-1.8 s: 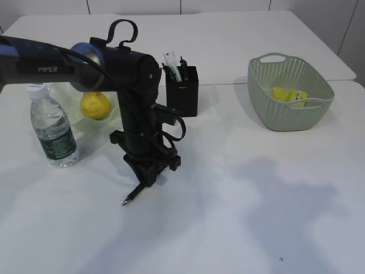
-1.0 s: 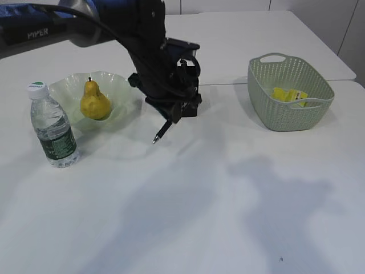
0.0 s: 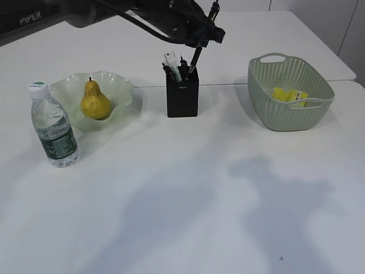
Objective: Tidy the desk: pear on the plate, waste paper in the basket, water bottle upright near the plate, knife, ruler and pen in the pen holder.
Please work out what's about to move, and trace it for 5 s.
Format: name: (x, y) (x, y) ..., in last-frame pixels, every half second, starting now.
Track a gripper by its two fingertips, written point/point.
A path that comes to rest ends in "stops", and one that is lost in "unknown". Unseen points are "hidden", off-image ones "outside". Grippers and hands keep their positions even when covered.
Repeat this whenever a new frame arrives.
black pen: (204, 38) (232, 16) (249, 10) (243, 24) (214, 23) (201, 26) (192, 39) (187, 50) (184, 55) (184, 55) (186, 75)
robot's left gripper: (201, 39)/(203, 40) outside (259, 2)/(262, 3) (239, 20)/(242, 21) (213, 15)/(216, 15) (200, 24)/(203, 25) (189, 44)/(192, 44) (184, 50)/(186, 51) (184, 59)/(186, 59) stops

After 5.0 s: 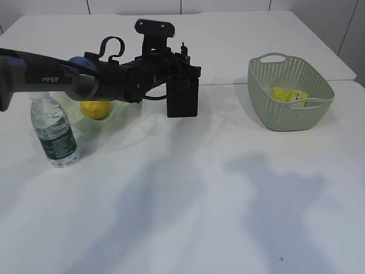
black pen: (186, 75) (193, 79) stops
robot's left gripper: (181, 59)/(189, 60) (178, 54)/(192, 55) (150, 10)/(167, 13) outside outside stops

